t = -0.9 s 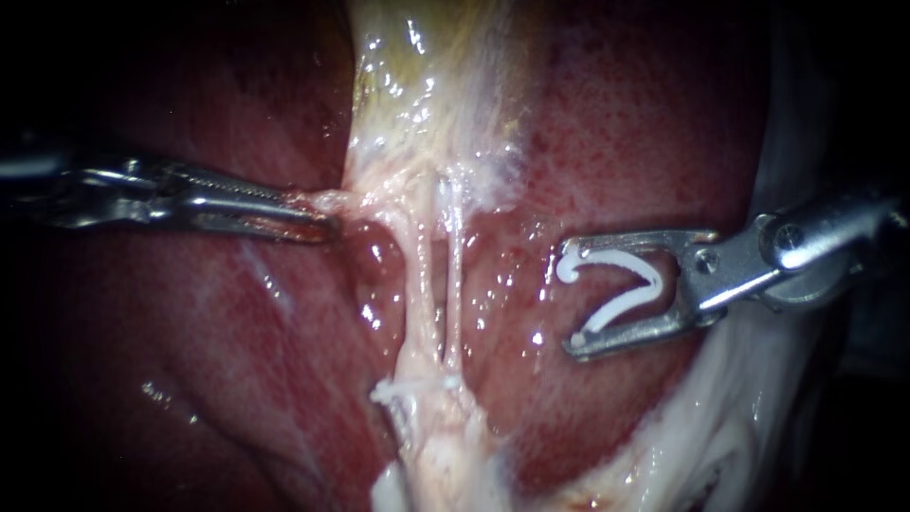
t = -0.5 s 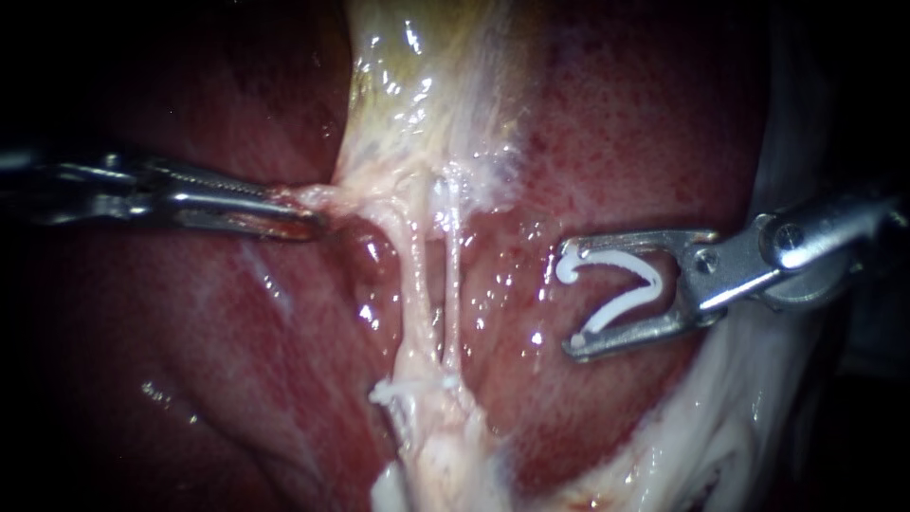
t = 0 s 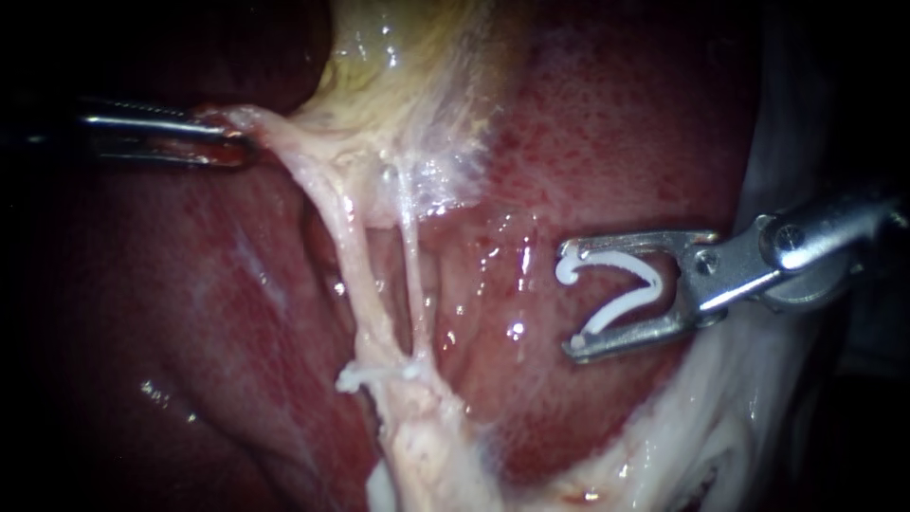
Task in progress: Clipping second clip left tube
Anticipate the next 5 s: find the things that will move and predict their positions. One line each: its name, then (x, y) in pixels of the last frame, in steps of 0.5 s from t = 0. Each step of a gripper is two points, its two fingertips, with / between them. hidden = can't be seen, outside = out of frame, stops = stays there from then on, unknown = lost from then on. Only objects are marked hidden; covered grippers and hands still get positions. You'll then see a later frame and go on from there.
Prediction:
white surgical clip: (610, 290) (565, 305) (494, 323) (442, 336) (431, 340) (419, 340) (391, 348) (378, 360) (366, 373) (355, 385) (351, 395)
white surgical clip: (378, 374) (376, 373) (376, 373) (373, 374) (371, 374) (369, 377) (371, 386) (365, 395) (359, 404) (354, 412) (351, 419)
right gripper: (562, 249)/(567, 350) (516, 265)/(519, 366) (445, 289)/(444, 384) (398, 307)/(391, 393) (391, 313)/(382, 393) (380, 315)/(371, 391) (349, 328)/(341, 401) (336, 342)/(328, 414) (324, 355)/(315, 426) (313, 370)/(304, 436) (306, 388)/(299, 432)

